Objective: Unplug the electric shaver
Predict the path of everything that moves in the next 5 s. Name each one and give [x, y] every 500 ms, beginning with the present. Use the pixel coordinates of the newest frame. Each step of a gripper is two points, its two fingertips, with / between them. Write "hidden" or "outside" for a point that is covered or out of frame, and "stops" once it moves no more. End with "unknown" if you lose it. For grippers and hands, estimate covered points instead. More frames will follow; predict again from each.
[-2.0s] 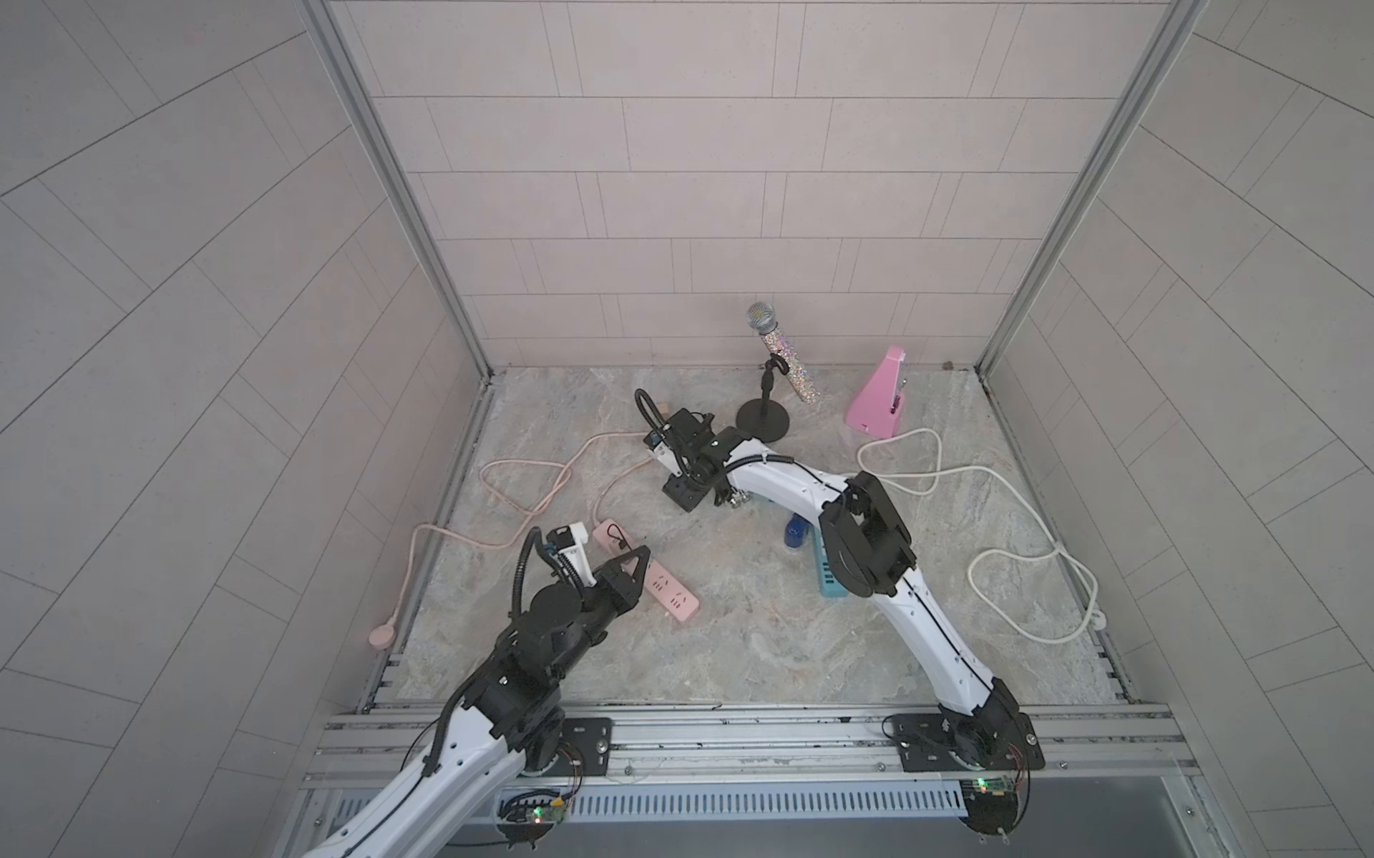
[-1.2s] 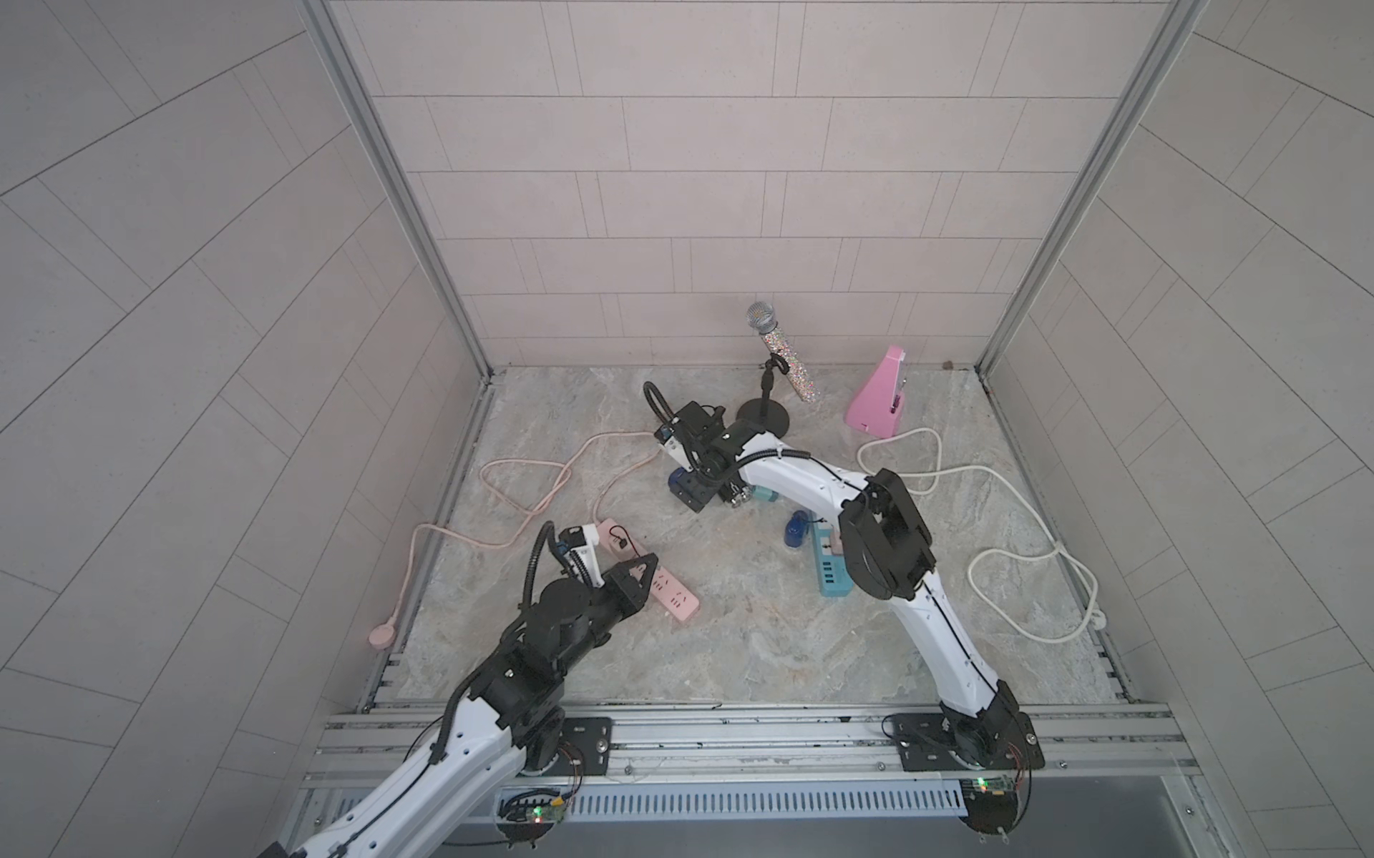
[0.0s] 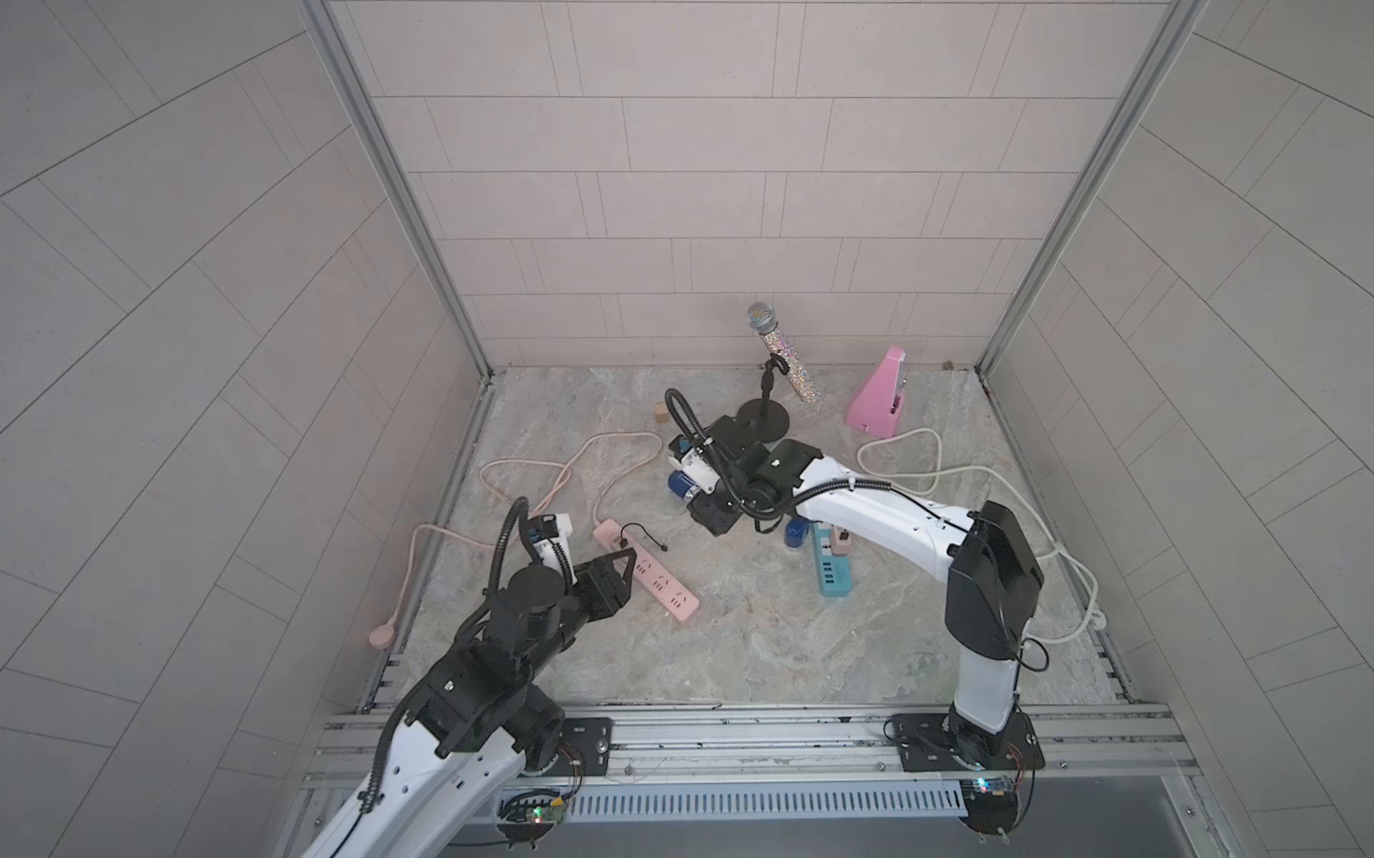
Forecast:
pink power strip: [646, 571] [646, 571] [646, 571] [646, 571] [646, 571] [646, 571] [648, 570] [663, 565] [672, 558] [664, 556] [661, 551]
pink charger plug: [625, 543] hidden hidden hidden hidden hidden hidden hidden [653, 527] [651, 517] [654, 507]
left gripper: [627, 549]/[635, 553] [607, 559]/[616, 563] [596, 565]/[604, 569] [593, 566]/[602, 571] [595, 566]/[603, 571] [595, 567]/[603, 571] [595, 568]/[604, 573] [597, 568]/[605, 573] [619, 563]/[630, 567] [627, 559]/[647, 562] [628, 554]/[659, 559]
right gripper: [693, 517]/[717, 534] [639, 555]/[666, 577] [611, 565]/[636, 588] [608, 551]/[632, 573] [604, 549]/[629, 572] [605, 547]/[631, 569] [608, 548]/[633, 569] [627, 544]/[648, 561] [650, 524]/[662, 537] [651, 513]/[655, 528] [657, 502]/[656, 517]

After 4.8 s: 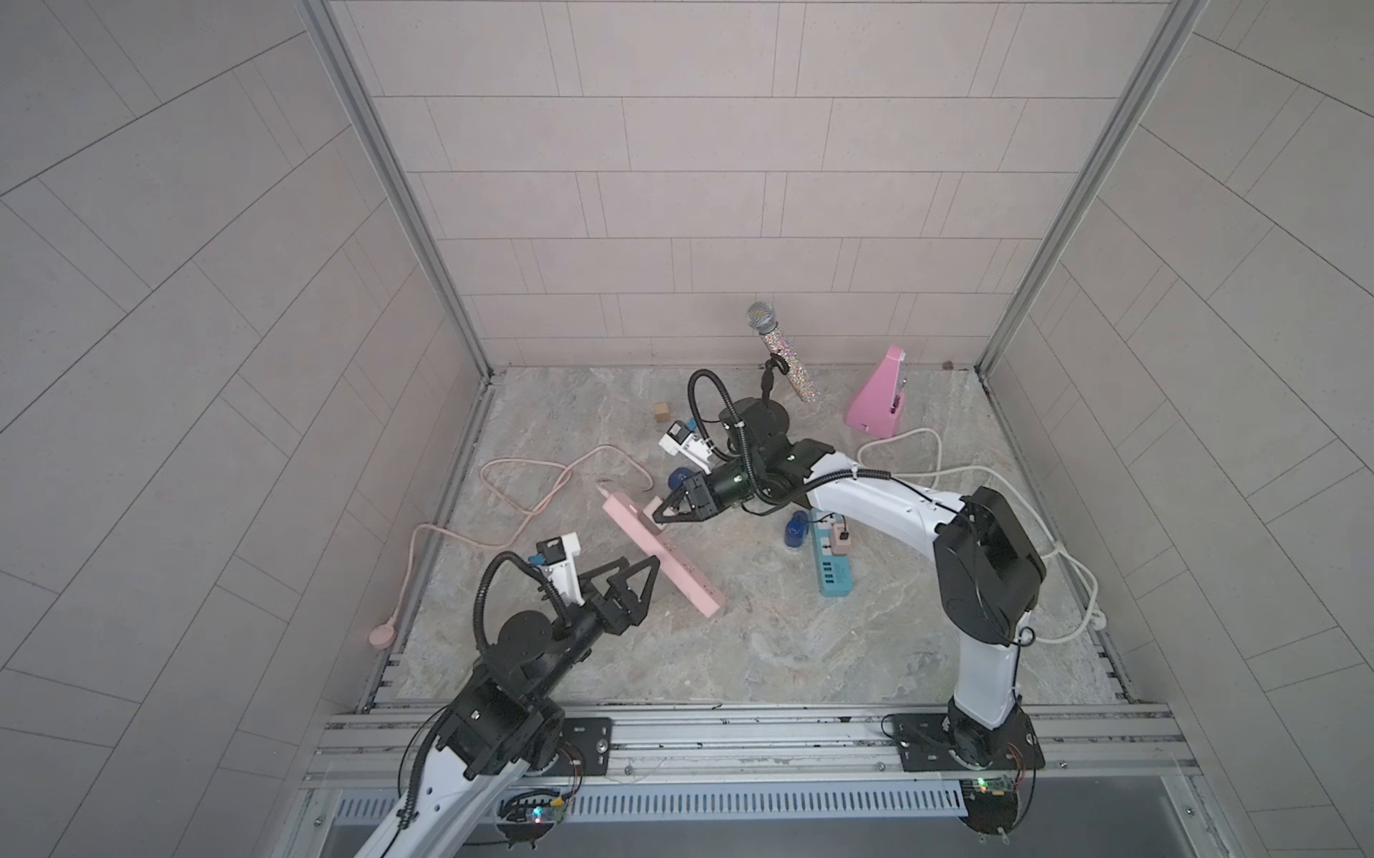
pink charger plug: [653, 511] [657, 502] [656, 505] [648, 510] [645, 501] [648, 504] [648, 512] [654, 519] [661, 521] [665, 511] [688, 474]
right gripper: [655, 506]/[655, 521] [660, 497]/[659, 512] [660, 499]/[659, 514] [653, 504]/[652, 518] [652, 495]/[650, 508] [654, 497]/[650, 510] [655, 506]/[652, 520] [660, 513]/[658, 529] [666, 515]/[664, 532] [671, 507]/[667, 522] [694, 468]/[692, 483]

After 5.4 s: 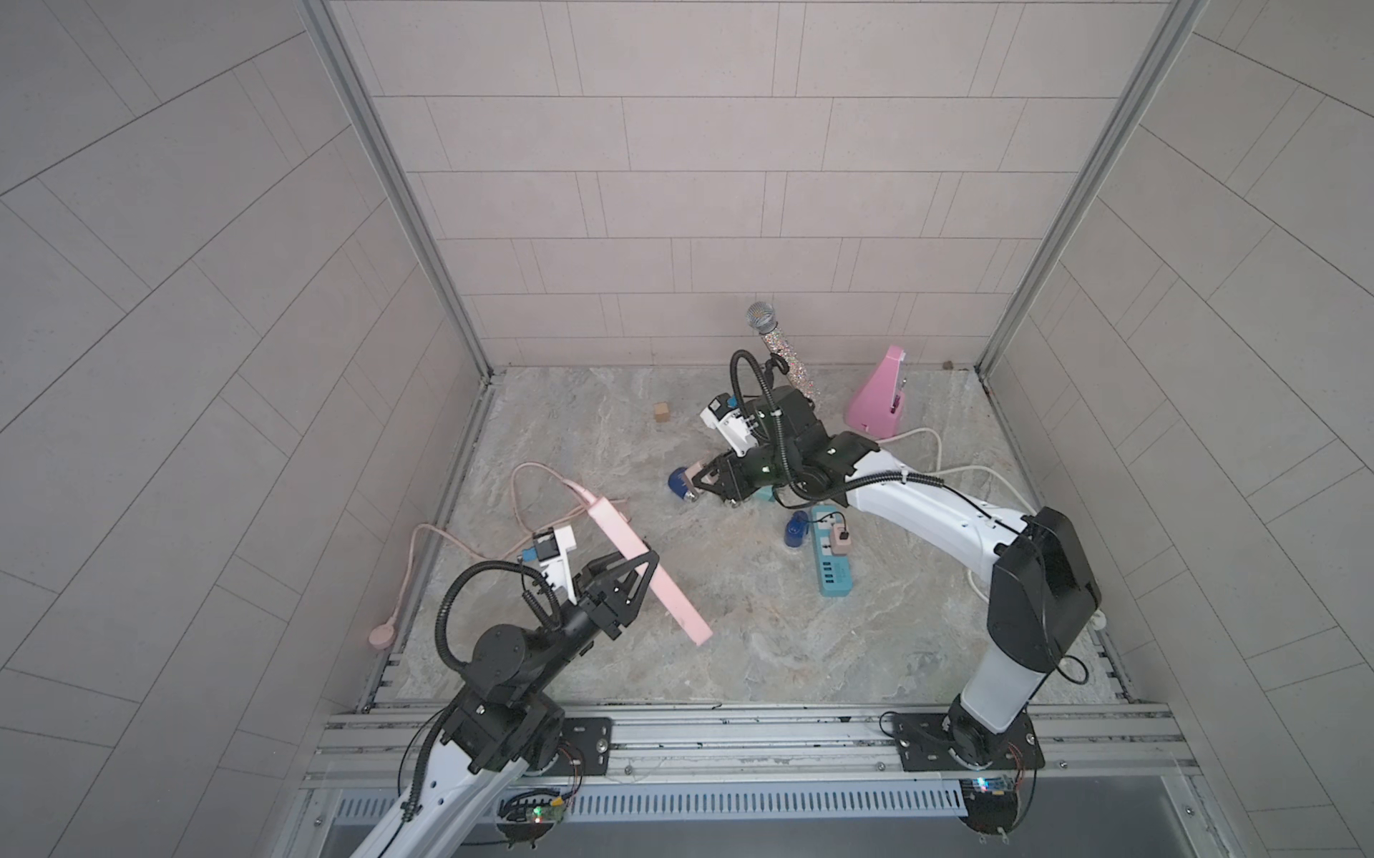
pink charger plug: [696, 476] [724, 527] [712, 550] [708, 556] [703, 567] [691, 563] [691, 555] [692, 553] [693, 553] [693, 553] hidden
right gripper: [700, 472]/[696, 485] [717, 524]/[728, 539] [706, 546]/[719, 556] [702, 554]/[716, 563] [693, 566]/[712, 570] [693, 552]/[701, 567] [697, 544]/[706, 564] [701, 547]/[706, 572] [706, 553]/[706, 580] [687, 567]/[687, 603] [675, 573]/[672, 606]

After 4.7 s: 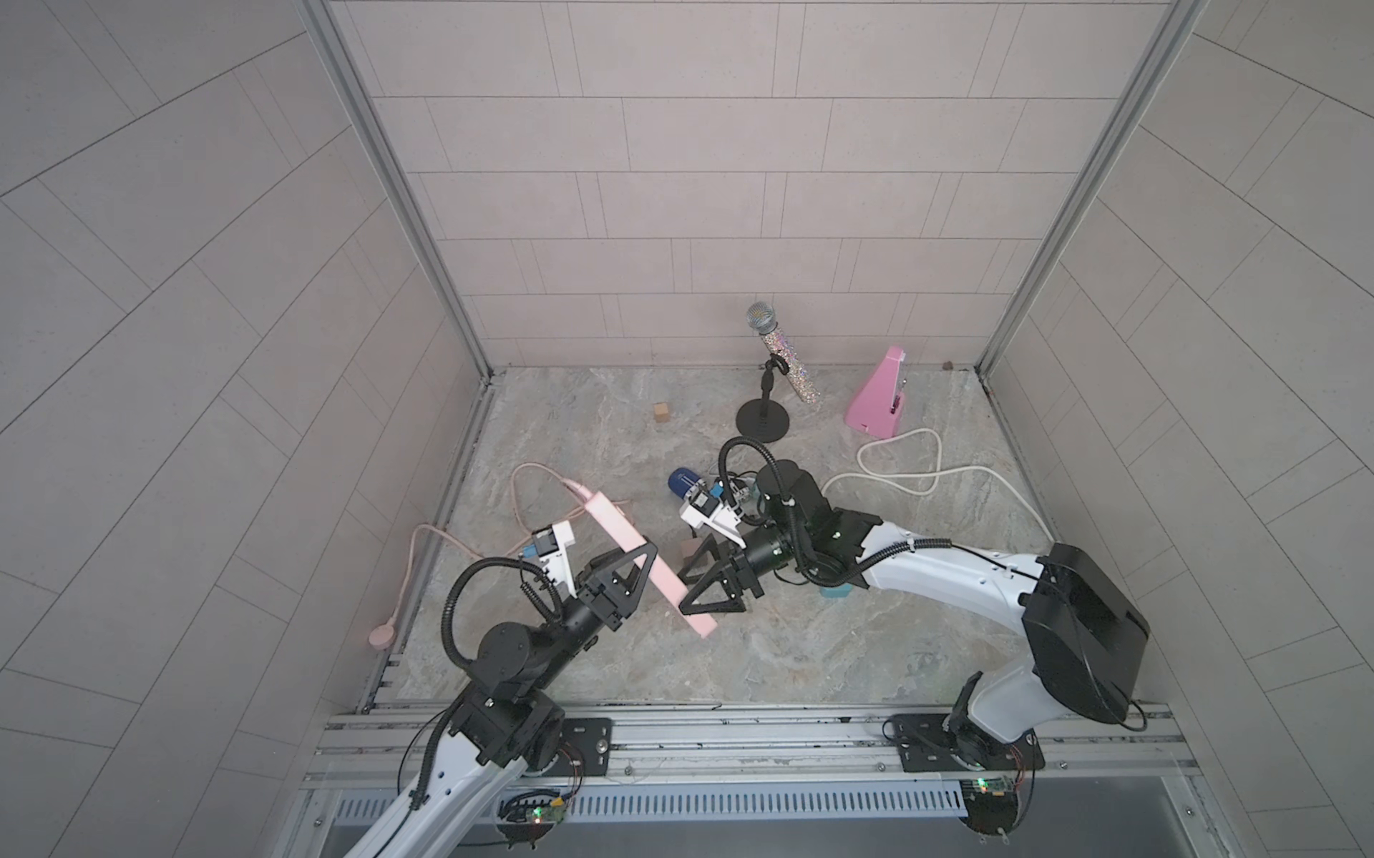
pink power strip: [650, 564] [644, 560] [648, 495] [641, 526] [620, 558] stops
left gripper: [631, 543]/[655, 547] [625, 541]/[648, 543] [638, 547]/[657, 553] [615, 550]/[645, 555] [605, 551]/[640, 556] [605, 551]/[640, 558] [597, 556]/[633, 560] [633, 531]/[669, 538] [668, 507]/[705, 515] stops
right gripper: [681, 573]/[681, 611] [672, 573]/[668, 603] [672, 515]/[663, 532] [654, 549]/[666, 566] [633, 579]/[650, 598] [623, 579]/[640, 596] [620, 577]/[640, 594] [683, 563]/[701, 588] [746, 548]/[761, 582] [754, 546]/[769, 584] [757, 535]/[769, 566]

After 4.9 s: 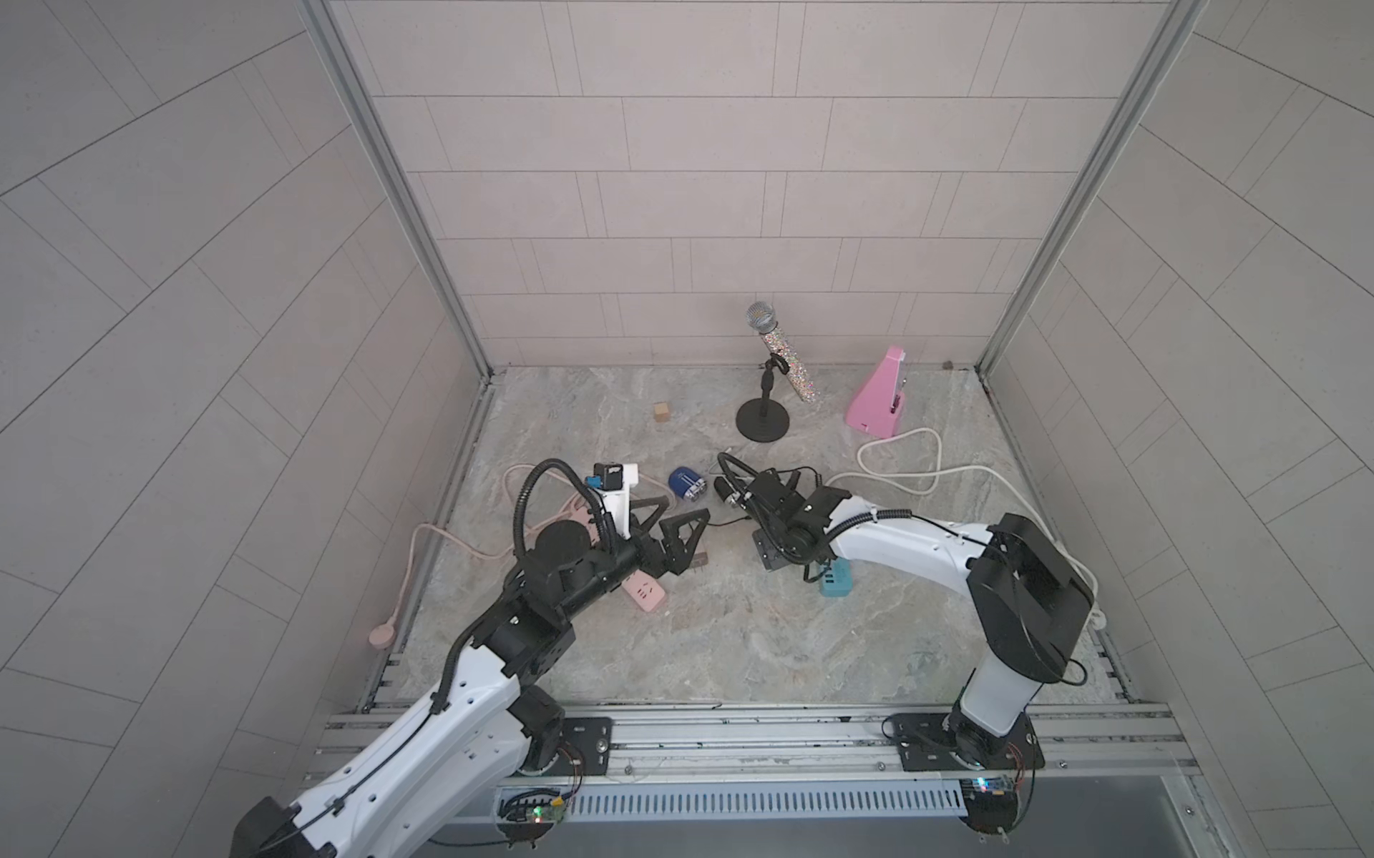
blue electric shaver: hidden hidden hidden hidden [784, 523] [784, 523] [784, 523] [784, 523] [783, 527] [781, 542] [781, 551]
left gripper: [666, 500]/[708, 511] [666, 500]/[708, 511] [666, 500]/[708, 511] [664, 498]/[707, 511] [663, 502]/[706, 513] [660, 502]/[703, 513] [658, 504]/[701, 514] [657, 505]/[700, 517] [657, 507]/[700, 519] [657, 508]/[700, 519] [690, 522]/[726, 531]
right gripper: [756, 536]/[769, 568] [760, 532]/[771, 560] [752, 536]/[765, 570] [747, 542]/[762, 571] [737, 511]/[766, 537] [717, 512]/[746, 533] [715, 514]/[743, 536] [727, 518]/[754, 538] [740, 529]/[768, 549] [738, 538]/[765, 561] [771, 508]/[790, 532]

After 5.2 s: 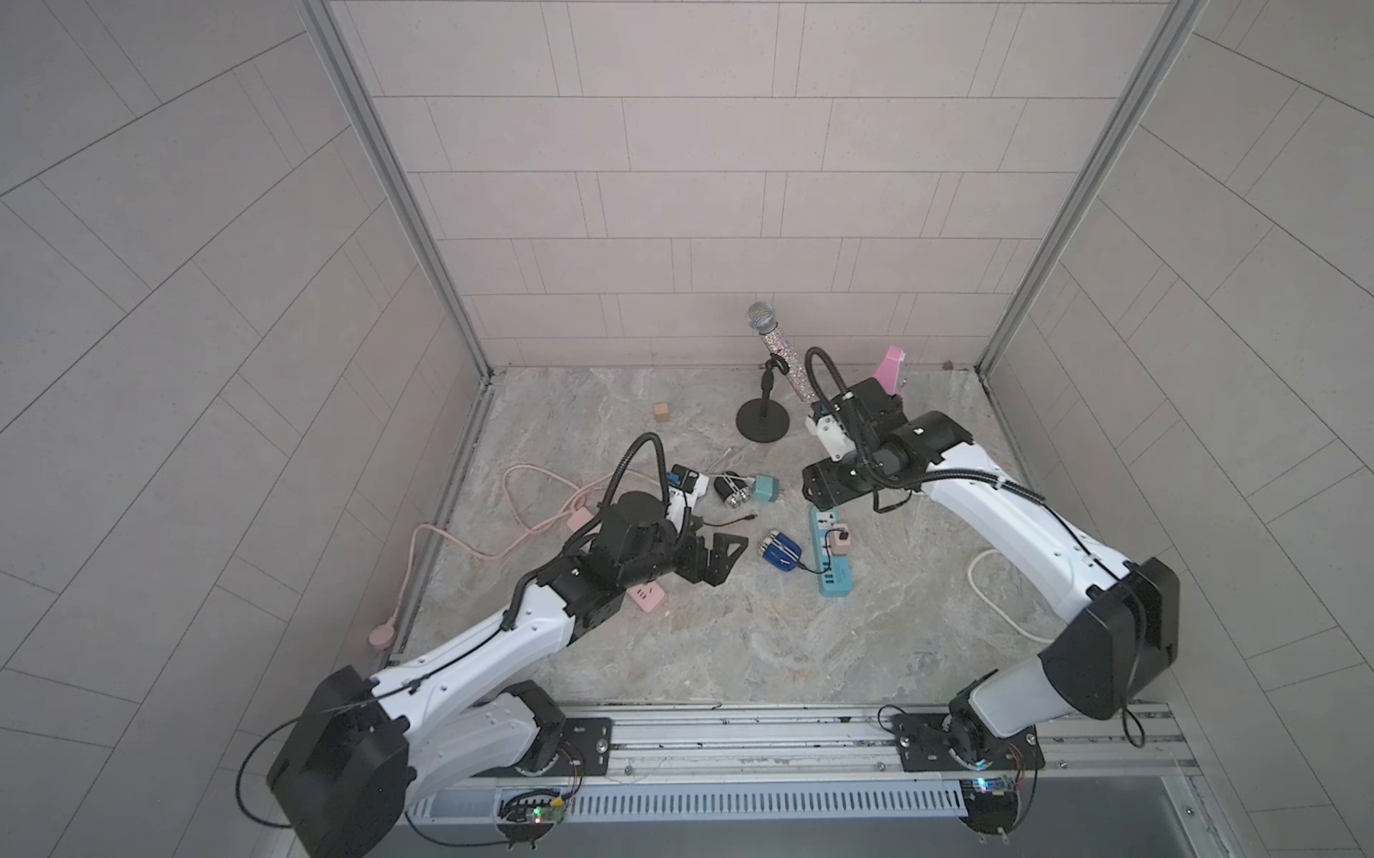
left gripper: [719, 534]/[749, 541] [739, 575]/[769, 567] [751, 590]/[784, 578] stops
right gripper: [803, 483]/[818, 508] [826, 503]/[841, 527] [837, 509]/[853, 534] [841, 507]/[858, 534] [841, 506]/[858, 534] [840, 506]/[857, 534] [839, 506]/[857, 534] [840, 505]/[859, 534] [854, 499]/[873, 531] stops

